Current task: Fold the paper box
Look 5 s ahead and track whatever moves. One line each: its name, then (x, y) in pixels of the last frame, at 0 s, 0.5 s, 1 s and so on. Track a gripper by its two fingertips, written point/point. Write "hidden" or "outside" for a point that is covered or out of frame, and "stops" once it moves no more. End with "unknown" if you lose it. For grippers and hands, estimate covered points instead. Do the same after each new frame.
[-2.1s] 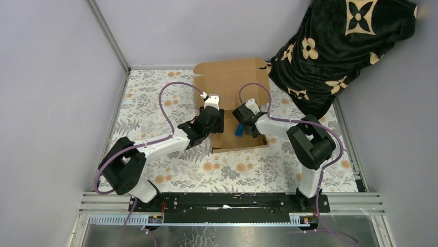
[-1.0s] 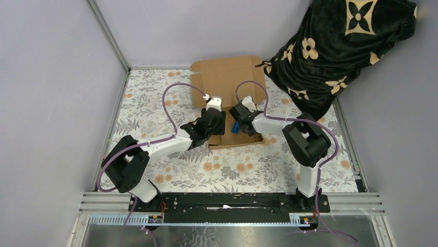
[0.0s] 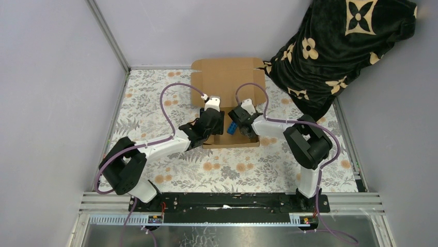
brown cardboard box: (229, 101) (229, 101) (229, 101) (229, 99) (230, 96) (231, 96) (232, 96) (232, 96) (234, 96) (236, 96) (237, 94)
robot's left gripper: (212, 123)/(222, 124) (212, 123)/(222, 124) (211, 123)/(222, 124) (211, 123)/(222, 124) (210, 122)/(220, 124) (194, 115)/(203, 115) (201, 117)/(210, 118) (201, 120)/(208, 121) (203, 120)/(203, 120) (205, 121)/(205, 121) (207, 122)/(207, 122)
robot's right gripper: (256, 129)/(261, 127) (257, 125)/(265, 124) (254, 121)/(260, 120) (255, 115)/(258, 115) (254, 114)/(259, 113) (255, 117)/(265, 116) (254, 117)/(265, 116) (254, 114)/(266, 113) (254, 116)/(266, 115) (255, 121)/(267, 119) (258, 117)/(271, 115)

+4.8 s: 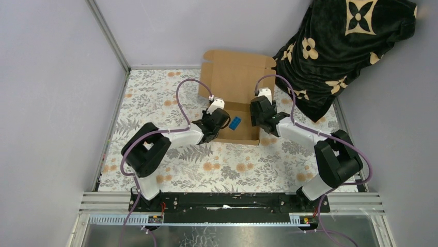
robot's left gripper: (206, 122)/(206, 122) (209, 121)/(209, 121) (208, 120)/(210, 121) (206, 122)/(212, 123) (205, 118)/(212, 119) (197, 104)/(207, 105) (196, 79)/(206, 79) (196, 108)/(206, 109) (201, 109)/(208, 110) (202, 112)/(203, 112) (207, 114)/(207, 114)
robot's right gripper: (257, 119)/(270, 117) (260, 118)/(273, 117) (260, 119)/(273, 117) (260, 120)/(273, 118) (259, 120)/(272, 118) (263, 107)/(278, 107) (257, 91)/(272, 89) (261, 99)/(276, 98) (260, 109)/(275, 109) (260, 112)/(275, 112) (260, 112)/(275, 112)

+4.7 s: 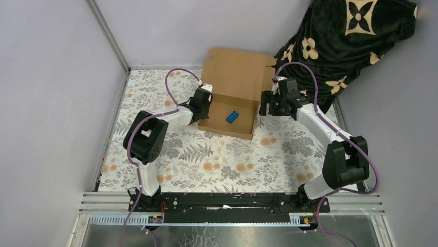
blue toy brick: (232, 117) (235, 118) (238, 120) stops
robot's left gripper: (203, 112)/(203, 112) (208, 115)/(208, 115) (208, 118)/(208, 118) (208, 120)/(208, 120) (209, 120)/(209, 120) (210, 121)/(210, 121) (206, 123)/(210, 124) (206, 122)/(212, 123) (203, 108)/(211, 108) (190, 71)/(201, 71) (195, 76)/(205, 77)
robot's right gripper: (260, 112)/(275, 112) (260, 113)/(275, 113) (261, 111)/(276, 111) (261, 111)/(276, 111) (261, 111)/(276, 111) (262, 112)/(277, 112) (262, 113)/(277, 113) (261, 113)/(276, 113) (261, 114)/(276, 113) (269, 87)/(284, 88) (271, 76)/(283, 77)

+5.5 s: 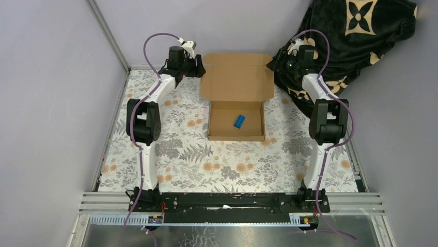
brown cardboard box: (237, 95) (236, 95) (236, 95) (232, 96) (230, 97) (229, 100) (227, 102) stops
blue toy brick: (240, 121) (239, 121) (239, 121) (235, 123) (232, 125) (231, 127) (229, 128) stops
robot's left gripper: (194, 69)/(203, 69) (197, 71)/(206, 71) (201, 70)/(205, 70) (199, 70)/(202, 71) (196, 74)/(198, 74) (195, 79)/(199, 79) (192, 77)/(198, 78) (193, 68)/(198, 70) (191, 70)/(195, 72) (193, 73)/(197, 75) (196, 72)/(197, 72)
robot's right gripper: (267, 65)/(275, 67) (266, 68)/(272, 69) (265, 69)/(267, 69) (258, 77)/(259, 77) (259, 79)/(260, 79) (259, 89)/(260, 89) (259, 91)/(261, 90) (258, 93)/(260, 93) stops

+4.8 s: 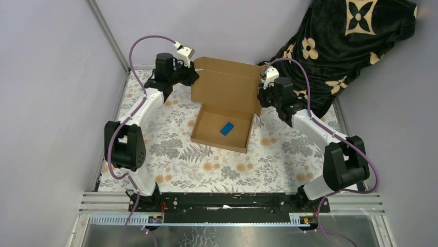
robot's left gripper: (195, 73)/(197, 74) (197, 73)/(197, 73) (197, 73)/(197, 73) (191, 74)/(198, 77) (186, 64)/(196, 68) (195, 68)/(200, 71) (196, 69)/(198, 71) (196, 71)/(196, 71) (195, 76)/(195, 76) (193, 83)/(193, 83) (194, 84)/(194, 84)
robot's right gripper: (258, 96)/(260, 95) (259, 96)/(260, 95) (259, 96)/(260, 95) (259, 96)/(261, 95) (261, 98)/(262, 98) (259, 97)/(261, 97) (259, 97)/(261, 96) (259, 97)/(261, 96) (257, 98)/(260, 97) (255, 101)/(266, 97) (264, 79)/(277, 74)

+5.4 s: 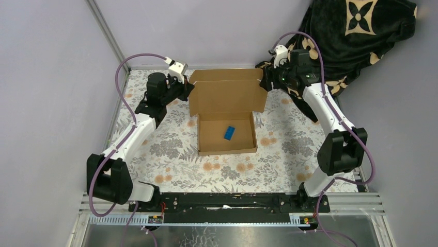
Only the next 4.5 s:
brown cardboard box: (228, 110) (229, 110) (228, 109) (228, 109) (228, 109) (228, 109) (229, 110) (230, 108) (231, 103) (231, 100)
blue toy brick: (229, 133) (231, 134) (231, 134) (230, 134) (230, 134) (231, 134) (231, 134) (233, 131) (233, 125) (233, 120)
robot's left gripper: (194, 84)/(194, 84) (195, 84)/(195, 84) (195, 83)/(195, 83) (196, 83)/(196, 83) (196, 83)/(196, 83) (197, 83)/(197, 83) (199, 84)/(199, 84) (200, 84)/(200, 84) (201, 79)/(201, 79) (203, 76)/(203, 76)
robot's right gripper: (261, 84)/(270, 79) (259, 85)/(264, 82) (261, 83)/(263, 82) (259, 84)/(260, 83) (259, 83)/(259, 83) (259, 83)/(259, 83) (259, 85)/(259, 85) (260, 83)/(260, 83) (260, 80)/(260, 80) (261, 78)/(261, 78)

